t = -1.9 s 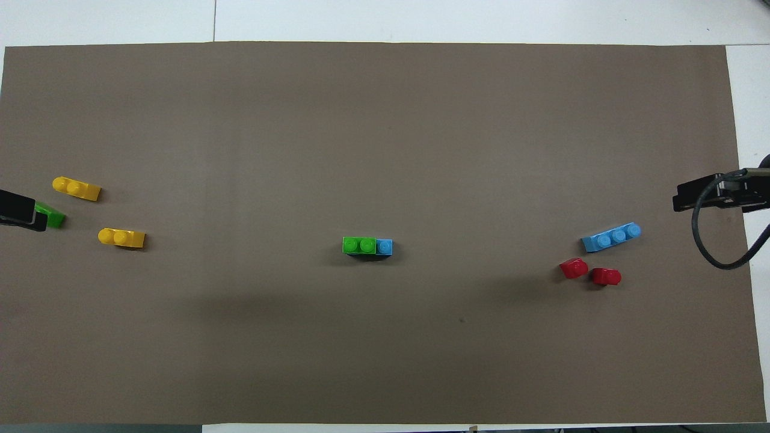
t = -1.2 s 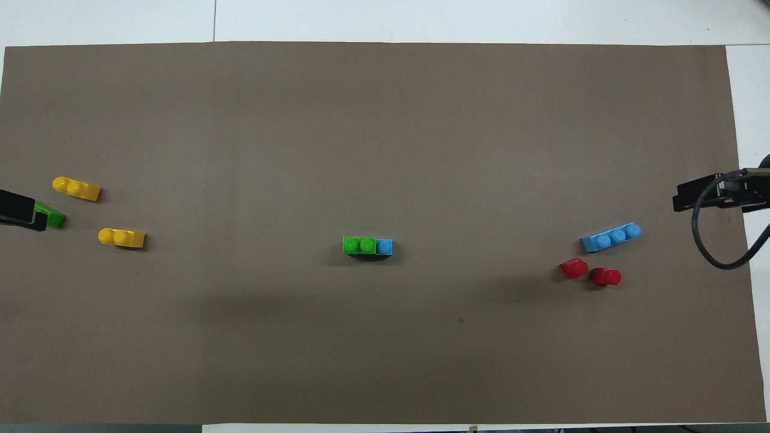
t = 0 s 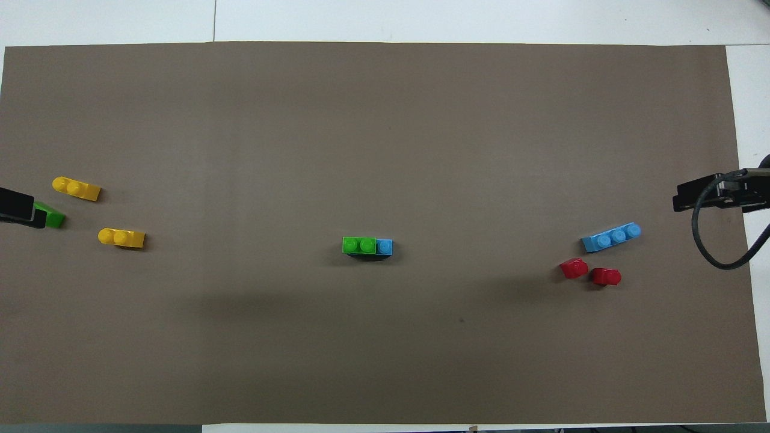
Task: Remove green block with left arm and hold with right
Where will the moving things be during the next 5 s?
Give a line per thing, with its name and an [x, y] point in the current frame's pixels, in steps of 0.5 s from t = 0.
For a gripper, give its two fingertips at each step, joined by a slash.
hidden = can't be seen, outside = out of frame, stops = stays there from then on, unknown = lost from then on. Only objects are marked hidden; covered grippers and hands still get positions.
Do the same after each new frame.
robot's left gripper: [35, 219]/outside [29, 203]/outside [22, 198]/outside [10, 191]/outside [14, 199]/outside [25, 199]/outside [44, 199]/outside [80, 198]/[13, 183] [78, 210]/[9, 193] [37, 213]/outside [76, 227]/[4, 216]
robot's right gripper: [743, 204]/[678, 203] [744, 204]/[680, 203] [744, 204]/[680, 203] [744, 204]/[680, 203] [745, 201]/[680, 199] [693, 207]/[638, 173] [562, 217]/[544, 162] [460, 227]/[459, 176] [423, 243]/[422, 196] [404, 250]/[403, 205] [389, 254]/[388, 211]

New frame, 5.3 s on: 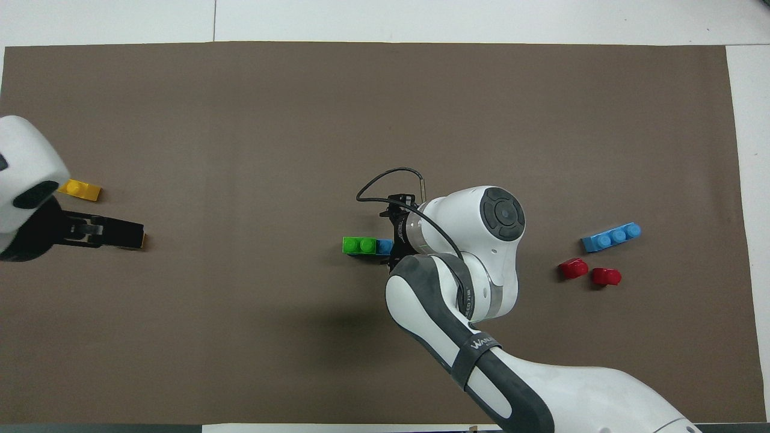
green block: [360, 245] [360, 245] [361, 242] [362, 236] [363, 235] [362, 236] [362, 236] [363, 233] [364, 230] [362, 227] [331, 213]
long blue block: [369, 248] [369, 248] [370, 243] [372, 238] [372, 237] [372, 237] [372, 237] [373, 235] [374, 233] [374, 233] [390, 219]
robot's left gripper: [131, 235]/[61, 230] [201, 235]/[140, 249] [241, 214]/[200, 254] [277, 199]/[256, 247] [301, 187]/[293, 236] [329, 194]/[331, 241] [340, 200]/[346, 245] [346, 204]/[352, 246] [348, 221]/[350, 237] [348, 219]/[350, 236] [321, 199]/[324, 218]
robot's right gripper: [384, 260]/[383, 217] [381, 259]/[380, 225] [382, 246]/[382, 231] [384, 244]/[384, 229] stops

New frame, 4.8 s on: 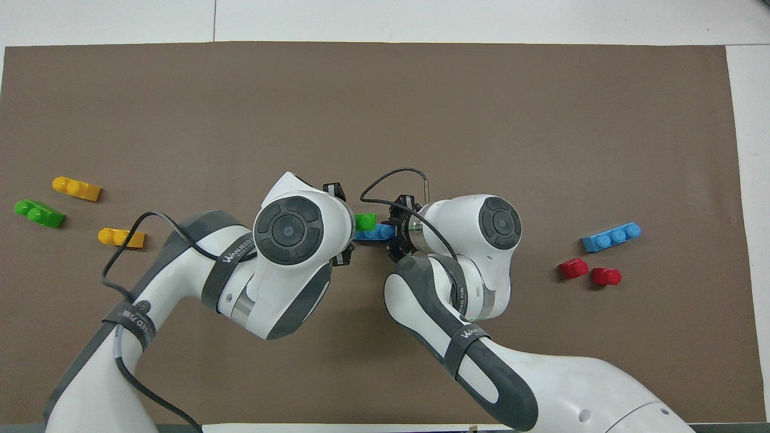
green block: [359, 223] [297, 201] [218, 187] [170, 181] stops
long blue block: [373, 233] [412, 201] [516, 195] [570, 192] stops
robot's left gripper: [341, 211]/[343, 228] [279, 188]/[280, 207] [195, 168]/[190, 186] [158, 158]/[150, 174] [154, 167]/[145, 181] [159, 170]/[150, 183] [163, 158]/[140, 187] [130, 131]/[94, 163] [90, 120]/[29, 134] [32, 178]/outside [34, 213]/outside
robot's right gripper: [384, 240]/[384, 225] [426, 209]/[424, 193] [568, 183]/[563, 167] [581, 198]/[577, 183] [577, 197]/[572, 182] [586, 202]/[575, 165] [630, 189]/[605, 146] [724, 175]/[664, 157] [744, 177]/[677, 179] [740, 177]/[674, 179] [731, 177]/[664, 180]

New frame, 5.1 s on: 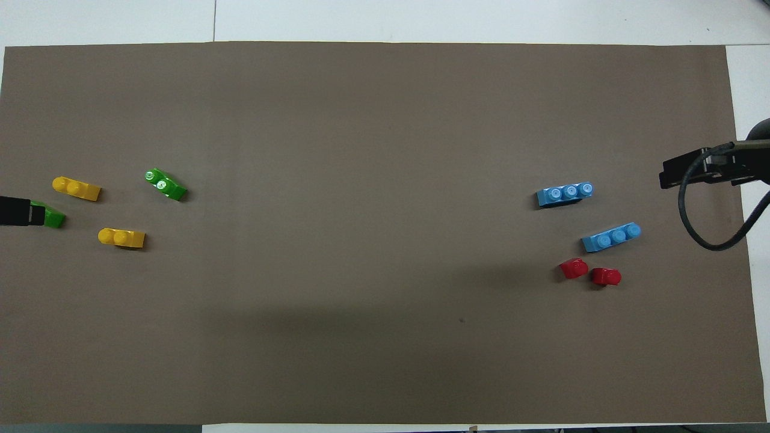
robot's left gripper: [33, 214]/outside [44, 228]/outside stops

